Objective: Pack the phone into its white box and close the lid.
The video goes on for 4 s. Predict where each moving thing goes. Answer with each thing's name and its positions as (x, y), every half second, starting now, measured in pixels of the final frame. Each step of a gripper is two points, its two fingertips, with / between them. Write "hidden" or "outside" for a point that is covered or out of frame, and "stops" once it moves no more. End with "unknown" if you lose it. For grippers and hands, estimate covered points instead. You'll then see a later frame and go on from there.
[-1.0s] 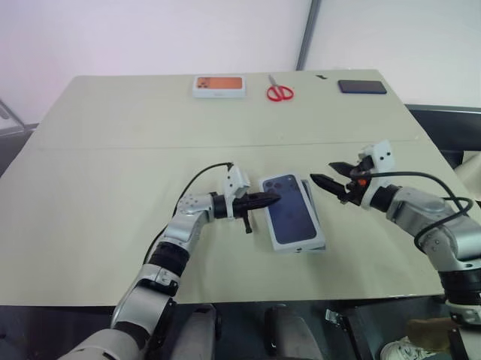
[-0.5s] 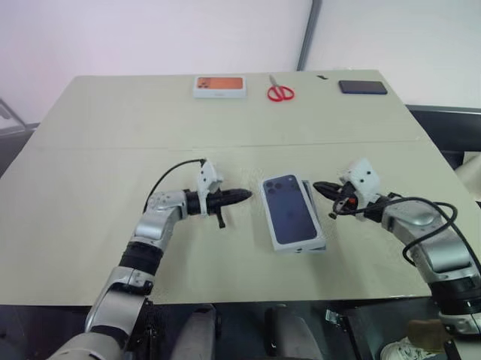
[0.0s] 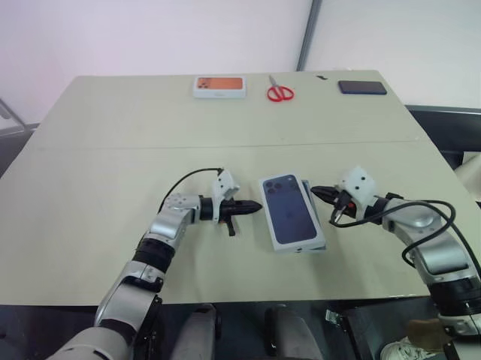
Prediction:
white box lid with blue phone picture: (291, 212) (298, 212) (302, 212) (302, 212) (303, 213) (304, 214) stops
left gripper: (263, 207)/(262, 205) (270, 202)/(268, 200) (274, 200)/(273, 199) (276, 200)/(274, 198) (283, 187)/(281, 186) (291, 181)/(289, 179) (286, 198)/(284, 196) (245, 190)/(234, 171) (190, 209)/(171, 186)
right gripper: (310, 190)/(312, 188) (315, 195)/(317, 194) (320, 198)/(322, 197) (322, 201)/(323, 199) (316, 190)/(318, 188) (308, 202)/(310, 200) (305, 209)/(307, 206) (294, 199)/(307, 178) (306, 208)/(324, 182)

